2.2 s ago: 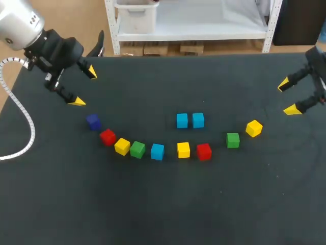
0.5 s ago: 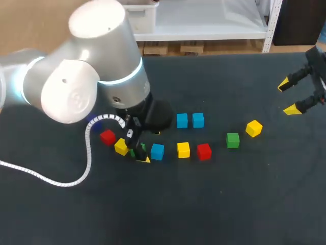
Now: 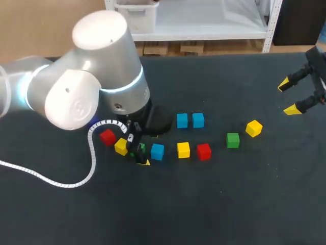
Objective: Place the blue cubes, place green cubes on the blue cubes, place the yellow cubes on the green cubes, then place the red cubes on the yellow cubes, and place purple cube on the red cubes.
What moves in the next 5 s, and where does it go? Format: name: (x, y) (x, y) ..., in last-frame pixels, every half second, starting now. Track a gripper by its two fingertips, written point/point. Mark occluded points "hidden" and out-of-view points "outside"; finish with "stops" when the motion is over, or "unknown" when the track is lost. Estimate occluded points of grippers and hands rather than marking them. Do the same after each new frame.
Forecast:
light blue cube: (157, 152) (157, 152) (158, 148) (156, 135) (154, 123) (158, 120) (163, 120) (166, 120) stops
robot's left gripper: (154, 136)/(146, 162) (155, 140)/(150, 154) (153, 140)/(150, 148) (142, 126)/(142, 134) (145, 116)/(145, 123) (152, 115)/(153, 122) (156, 114)/(157, 121) (158, 115)/(159, 122) stops

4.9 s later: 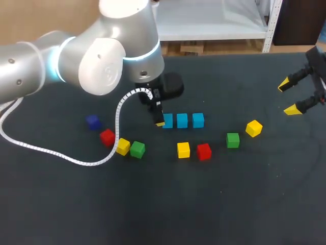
robot's left gripper: (160, 116)/(161, 123) (160, 117)/(161, 124) (160, 117)/(161, 124) (160, 116)/(161, 124) (159, 117)/(160, 124) (160, 117)/(161, 124) (159, 116)/(161, 125) (155, 107)/(159, 129) (141, 98)/(140, 121) (120, 106)/(108, 131) (124, 125)/(109, 150)

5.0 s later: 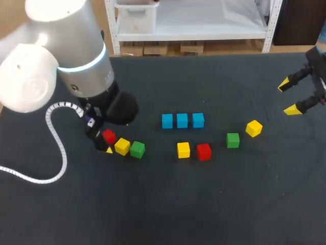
green cube: (138, 150) (138, 150) (138, 150) (138, 149) (139, 149) (139, 141) (137, 115) (158, 107) (169, 112) (172, 111) (174, 111)
robot's left gripper: (124, 125)/(109, 150) (139, 130)/(122, 154) (143, 133)/(128, 157) (141, 134)/(128, 157) (138, 141)/(132, 150) (135, 134)/(132, 143) (131, 108)/(131, 117) (153, 101)/(152, 109) (163, 106)/(164, 114) (167, 106)/(168, 113) (169, 106)/(170, 114)

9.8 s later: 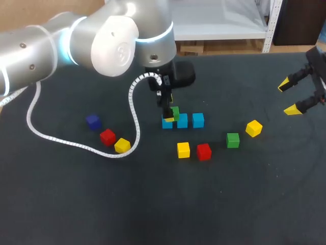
green cube: (233, 140) (233, 140) (233, 140) (233, 140) (233, 140) (233, 140) (233, 140) (233, 140) (233, 140) (232, 139) (226, 131)
robot's left gripper: (169, 102)/(170, 119) (151, 85)/(145, 108) (125, 83)/(116, 107) (105, 76)/(97, 101) (103, 74)/(94, 98) stops
robot's right gripper: (286, 112)/(280, 90) (286, 112)/(280, 90) (286, 112)/(280, 90) (286, 112)/(280, 90) (286, 112)/(280, 90) (272, 123)/(265, 101) (251, 148)/(246, 123) (238, 154)/(236, 129) (236, 149)/(233, 125) (233, 144)/(233, 135) (227, 136)/(225, 127)

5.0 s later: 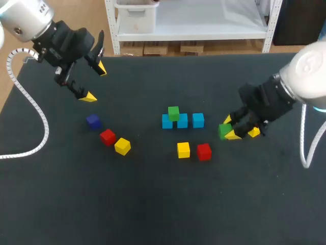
green cube: (226, 131) (208, 119) (192, 111) (192, 112) stops
robot's right gripper: (227, 136)/(225, 127) (208, 124)/(207, 116) (193, 116)/(192, 108) (192, 118)/(192, 110) (193, 118)/(192, 110) (193, 118)/(192, 110) (193, 118)/(192, 110) (193, 119)/(192, 110) (193, 119)/(192, 109) (192, 118)/(191, 108) (192, 118)/(191, 105)

